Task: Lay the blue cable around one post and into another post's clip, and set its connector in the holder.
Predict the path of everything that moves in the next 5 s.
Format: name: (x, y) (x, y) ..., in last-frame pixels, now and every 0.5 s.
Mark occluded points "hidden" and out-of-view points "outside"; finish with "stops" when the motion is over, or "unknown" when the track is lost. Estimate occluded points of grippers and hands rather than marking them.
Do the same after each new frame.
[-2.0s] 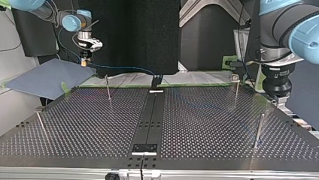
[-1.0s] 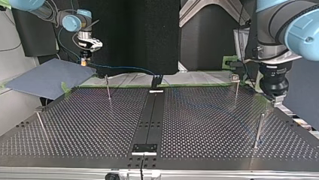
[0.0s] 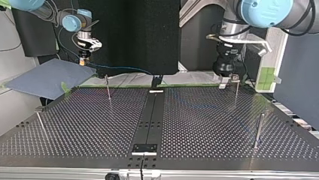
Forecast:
robot's left gripper: (219, 82) (202, 70) (191, 64) (175, 69) (160, 60) (152, 51) (153, 55) (153, 59) (148, 61) (147, 60) (142, 59)

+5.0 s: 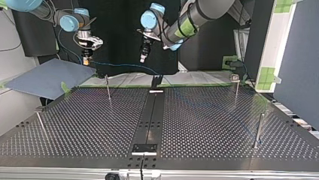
robot's left gripper: (142, 59) (140, 61) (140, 67) (141, 68) (142, 68) (139, 77) (138, 76) (137, 76) (138, 76) (139, 73) (140, 72)

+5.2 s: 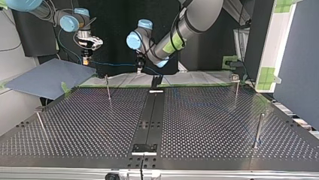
blue cable: (182, 100) (182, 100) (182, 100) (182, 101) (181, 101) (180, 101) (179, 101) (178, 102) (176, 102) stops
robot's left gripper: (139, 71) (138, 69) (138, 70) (138, 70) (137, 70) (136, 71) (132, 72) (129, 72) (127, 74) stops
robot's right gripper: (88, 61) (87, 62) (87, 61) (87, 61) (87, 61) (86, 61) (83, 64) (79, 67) (73, 70) stops

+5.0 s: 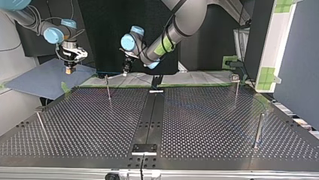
robot's left gripper: (125, 75) (123, 73) (122, 76) (122, 77) (121, 78) (122, 81) (123, 83) (124, 84) (125, 81) (123, 76) (117, 67)
robot's right gripper: (71, 70) (71, 73) (71, 74) (72, 75) (72, 75) (71, 77) (70, 79) (71, 79) (72, 79) stops

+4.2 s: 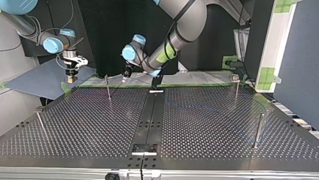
robot's left gripper: (124, 79) (120, 74) (118, 63) (119, 62) (121, 63) (122, 63) (122, 64) (122, 64) (121, 65) (122, 67) (123, 68)

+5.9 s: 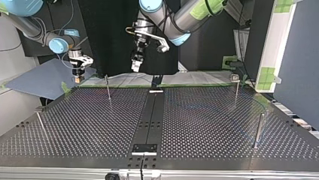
blue cable: (172, 104) (172, 104) (172, 104) (172, 104) (172, 104) (172, 104) (171, 104) (168, 103) (163, 98) (160, 96) (159, 95)
robot's left gripper: (135, 69) (147, 69) (154, 59) (161, 49) (170, 39) (179, 29) stops
robot's right gripper: (80, 79) (81, 79) (81, 79) (79, 79) (73, 80) (71, 83) (69, 89) (65, 92) (49, 96) (39, 95) (37, 94)

